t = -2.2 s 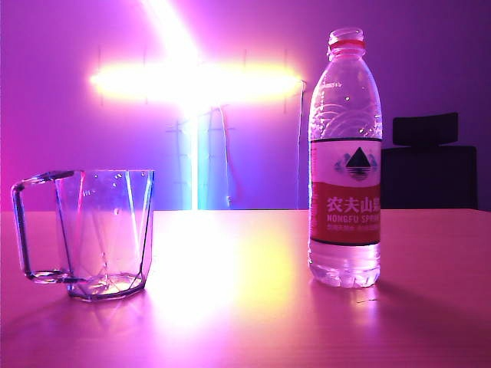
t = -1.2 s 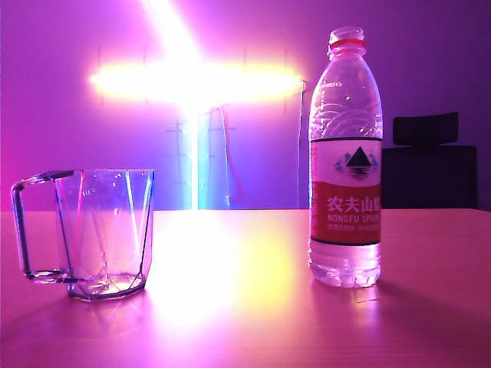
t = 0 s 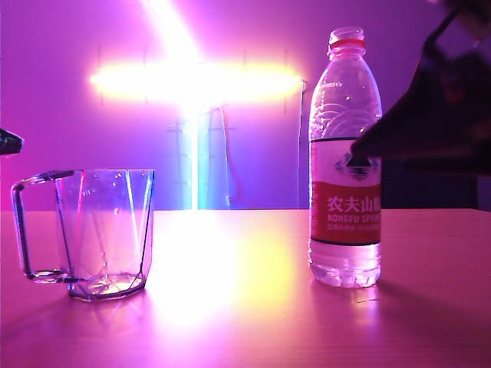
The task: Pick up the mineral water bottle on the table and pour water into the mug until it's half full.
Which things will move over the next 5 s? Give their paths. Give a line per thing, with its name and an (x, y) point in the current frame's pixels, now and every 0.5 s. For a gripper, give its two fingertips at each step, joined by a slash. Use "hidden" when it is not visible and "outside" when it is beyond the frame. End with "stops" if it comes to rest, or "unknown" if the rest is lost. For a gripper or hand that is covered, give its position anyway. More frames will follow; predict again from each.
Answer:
clear water bottle with red label: (346, 160) (345, 160) (346, 160) (327, 154) (245, 130) (231, 124) (224, 134) (223, 140) (230, 135) (234, 132) (236, 132)
robot's left gripper: (35, 163)/(35, 163) (35, 163)/(35, 163) (35, 161)/(35, 161) (28, 159)/(28, 159) (14, 158)/(14, 158) outside stops
robot's right gripper: (360, 146)/(410, 162) (319, 193)/(369, 199) (304, 183)/(343, 190) (303, 175)/(331, 179) (225, 174)/(247, 159) (233, 176)/(243, 147) (232, 186)/(233, 151) (243, 169)/(239, 133) (252, 163)/(247, 127) (255, 157)/(250, 122) (256, 157)/(249, 121)

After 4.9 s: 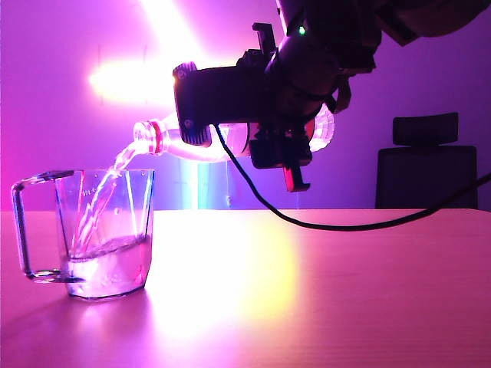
clear water bottle with red label: (236, 133) (235, 130) (239, 130) (240, 124) (270, 122) (328, 159) (357, 159) (363, 160) stops
robot's right gripper: (256, 157)/(249, 122) (255, 155)/(248, 118) (256, 160)/(255, 123) (240, 147)/(257, 117) (257, 157)/(290, 147) (307, 184)/(344, 187) (323, 186)/(362, 190) (329, 200)/(397, 212) (349, 126)/(426, 150) (394, 27)/(453, 54) (456, 12)/(462, 15)

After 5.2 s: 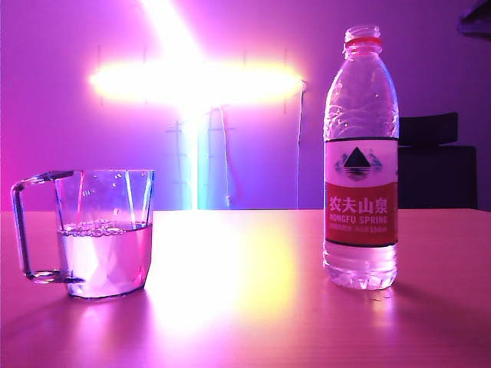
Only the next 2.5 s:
robot's right gripper: (465, 17)/(471, 20) (467, 22)/(473, 25) outside outside outside outside

